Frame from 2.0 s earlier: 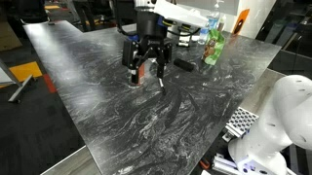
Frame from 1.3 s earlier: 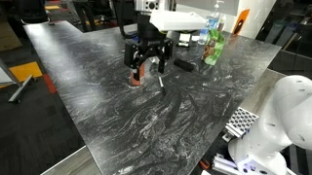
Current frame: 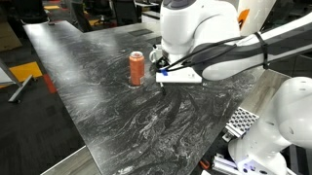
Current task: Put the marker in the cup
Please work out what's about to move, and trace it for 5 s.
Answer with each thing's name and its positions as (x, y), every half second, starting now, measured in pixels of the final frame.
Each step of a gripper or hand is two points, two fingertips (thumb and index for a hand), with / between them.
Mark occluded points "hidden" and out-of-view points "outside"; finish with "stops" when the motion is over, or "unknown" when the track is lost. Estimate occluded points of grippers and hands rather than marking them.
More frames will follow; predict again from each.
black and white marker: (162, 86) (162, 86) (162, 86) (162, 86) hidden hidden (163, 81) (169, 67) (171, 49) (170, 36) (163, 31)
gripper: (183, 76)/(163, 75) (168, 79)/(150, 79) (169, 88)/(151, 87) (171, 89)/(153, 89) (169, 91)/(156, 92) (164, 90)/(161, 90) (163, 89)/(161, 89) (173, 74)/(171, 74) (172, 49)/(169, 48) (171, 35)/(170, 33) (163, 32)/(162, 29)

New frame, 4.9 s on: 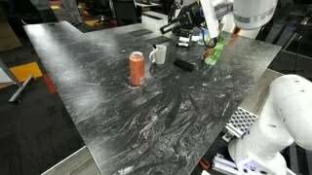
black and white marker: (163, 32) (162, 30) (162, 28) (161, 28) (160, 28) (158, 31) (156, 35) (155, 37) (155, 38) (158, 31) (163, 24)
plate of yellow food: hidden hidden hidden hidden hidden hidden (272, 37) (256, 38) (237, 38) stops
hand on the left: outside outside outside outside outside outside (268, 33)/(267, 36) (273, 35)/(272, 39) (280, 37)/(277, 42) outside outside
hand on the right: outside outside outside outside outside outside (275, 39)/(273, 42) (282, 37)/(280, 39) (284, 35)/(283, 38) (274, 42)/(274, 46) (282, 44)/(282, 49)
gripper: (163, 32)/(162, 29) (163, 31)/(162, 29) (165, 24)/(165, 21) (165, 17)/(165, 15) (161, 25)/(162, 23) (156, 35)/(156, 33) (155, 33)/(156, 32) (154, 33)/(155, 31) (154, 35)/(155, 34) (158, 30)/(159, 29) (160, 18)/(161, 17)

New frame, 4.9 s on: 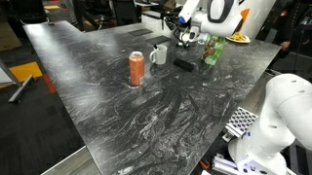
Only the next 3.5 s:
black and white marker: (162, 22) (163, 28) (164, 35) (164, 41) (162, 43) (161, 48) (160, 53) (160, 53)
hand on the right: (282, 44)/(283, 49) (281, 43)/(281, 47) (280, 41)/(280, 46) (278, 40)/(278, 44) (275, 40)/(274, 43) (272, 40)/(272, 44) stops
gripper: (162, 19)/(163, 17) (158, 30)/(159, 28) (165, 36)/(166, 34) (164, 38)/(164, 37) (161, 38)/(162, 37) (159, 38)/(163, 33) (156, 42)/(163, 31) unknown

